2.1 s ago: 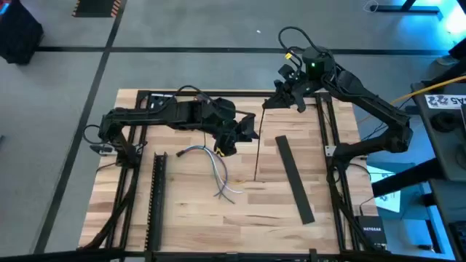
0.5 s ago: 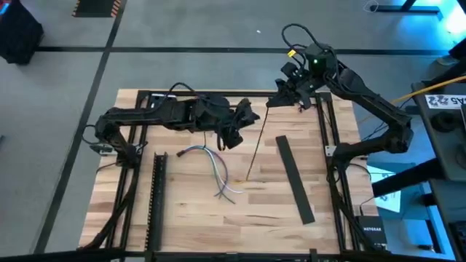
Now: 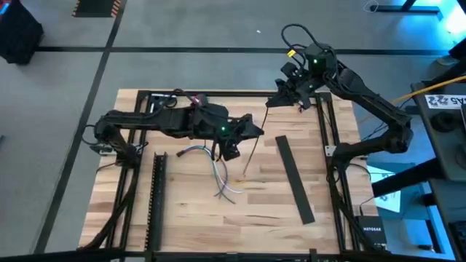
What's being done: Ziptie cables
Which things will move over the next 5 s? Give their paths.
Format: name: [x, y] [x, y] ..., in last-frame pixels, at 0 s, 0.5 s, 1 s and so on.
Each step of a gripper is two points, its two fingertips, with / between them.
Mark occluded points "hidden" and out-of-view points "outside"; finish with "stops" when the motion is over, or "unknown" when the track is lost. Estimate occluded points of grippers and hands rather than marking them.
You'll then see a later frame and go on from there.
black zip tie: [257, 141] [257, 135] [257, 143] [257, 141] [257, 138] [256, 130] [252, 112] [249, 114] [248, 121] [250, 124] [250, 124]
left gripper: [264, 132]/[252, 115] [264, 133]/[256, 123] [262, 136]/[256, 125] [265, 141]/[260, 129] [263, 147]/[262, 134] [261, 145]/[264, 127] [259, 122]/[259, 121] [258, 128]/[258, 127] [258, 135]/[258, 133] stops
right gripper: [266, 104]/[267, 107] [266, 104]/[267, 107] [266, 104]/[267, 107] [266, 104]/[267, 107] [266, 101]/[267, 104] [267, 93]/[268, 96] [260, 79]/[261, 82] [252, 85]/[253, 87] [250, 98]/[250, 100] [250, 105]/[251, 107] [250, 107]/[251, 109]

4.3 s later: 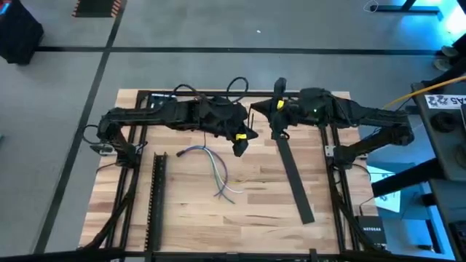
left gripper: [258, 136]/[258, 135] [259, 136]/[258, 135] [259, 137]/[258, 135] [259, 137]/[258, 135] [260, 133]/[260, 131] [258, 129]/[257, 126] [251, 127]/[250, 123] [248, 124]/[248, 118] stops
right gripper: [250, 105]/[251, 107] [250, 106]/[251, 108] [250, 107]/[251, 109] [250, 108]/[250, 111] [249, 113]/[249, 115] [246, 116]/[247, 118] stops

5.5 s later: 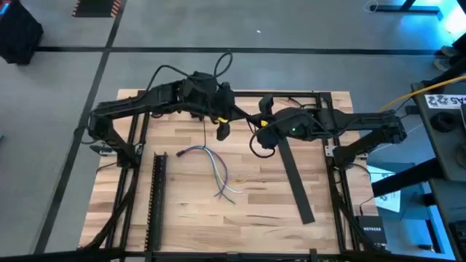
black zip tie: [252, 127] [242, 122] [221, 124] [202, 126] [194, 126] hidden hidden hidden [207, 148] [211, 151] [213, 141]
black zip tie: [205, 130] [205, 130] [205, 130] [205, 130] [208, 130] [223, 131] [238, 132] [247, 134] [248, 136] [252, 140] hidden
multicoloured cable bundle: [214, 169] [214, 169] [214, 169] [214, 169] [218, 169] [235, 172] [253, 174] [261, 176] [261, 176] [262, 178] [260, 174]
left gripper: [249, 118]/[249, 116] [237, 103]/[237, 101] [218, 113]/[219, 111] [202, 121]/[202, 119] [193, 125]/[194, 123] [194, 131]/[194, 129] [194, 137]/[194, 134] [196, 138]/[196, 136] [202, 146]/[202, 144] [205, 154]/[205, 152] [210, 154]/[210, 151]
right gripper: [247, 117]/[248, 119] [242, 124]/[242, 126] [246, 131]/[250, 137] [243, 138]/[248, 147] [220, 144]/[222, 154] [229, 150]/[231, 157] [239, 155]/[241, 159] [244, 157]/[246, 160] [242, 156]/[244, 159] [242, 159]/[244, 162] [240, 151]/[242, 154]

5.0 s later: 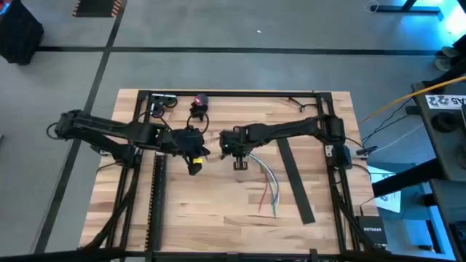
black zip tie: [213, 141] [204, 136] [202, 154] [207, 142] [209, 137] [211, 136] [214, 142] [217, 149] stops
multicoloured cable bundle: [260, 174] [260, 170] [258, 162] [250, 160] [246, 159] [245, 160] [243, 163] stops
left gripper: [210, 154]/[210, 151] [204, 145]/[204, 144] [197, 142]/[196, 140] [201, 137]/[201, 136] [204, 134]/[203, 133] [206, 132]/[205, 131] [209, 136]/[209, 135] [213, 142]/[212, 141] [215, 142]/[214, 141] stops
right gripper: [240, 151]/[242, 154] [244, 145]/[246, 148] [246, 137]/[248, 140] [237, 135]/[239, 138] [233, 134]/[235, 137] [231, 136]/[233, 139] [230, 141]/[232, 144] [229, 146]/[231, 149] [226, 146]/[227, 154] [220, 147]/[222, 156] [218, 151]/[219, 157]

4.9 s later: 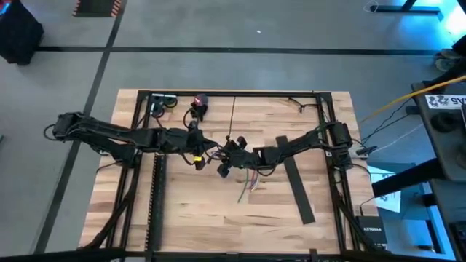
black zip tie: [232, 123] [227, 124] [225, 127] stops
left gripper: [218, 144]/[218, 143] [216, 140]/[215, 138] [206, 142]/[205, 139] [195, 153]/[192, 147] [214, 157]/[213, 151] [222, 158]/[222, 152] [224, 149]/[223, 147] [216, 143]/[215, 141] [211, 151]/[210, 146] [213, 162]/[213, 155] [223, 163]/[225, 157]
right gripper: [218, 150]/[219, 157] [219, 154]/[221, 158] [220, 156]/[221, 158] [220, 156]/[221, 158] [220, 156]/[221, 158] [220, 156]/[221, 158] [220, 156]/[221, 158] [220, 156]/[221, 159] [225, 154]/[228, 162] [232, 154]/[236, 164] [237, 159]/[240, 170]

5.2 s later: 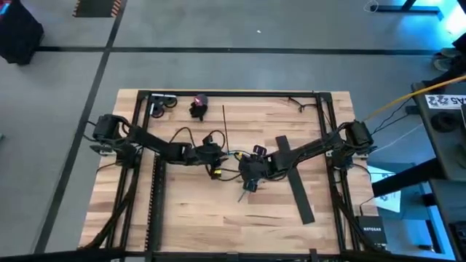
left gripper: [226, 160]/[228, 154] [226, 158]/[227, 154] [224, 156]/[226, 154] [221, 157]/[222, 153] [215, 159]/[214, 153] [208, 160]/[207, 153] [220, 165]/[220, 157] [222, 162]/[222, 155] [224, 159]/[224, 156] stops
right gripper: [237, 162]/[240, 173] [230, 162]/[231, 173] [223, 161]/[222, 171] [219, 160]/[218, 168] [220, 160]/[219, 165] [220, 159]/[221, 162] stops

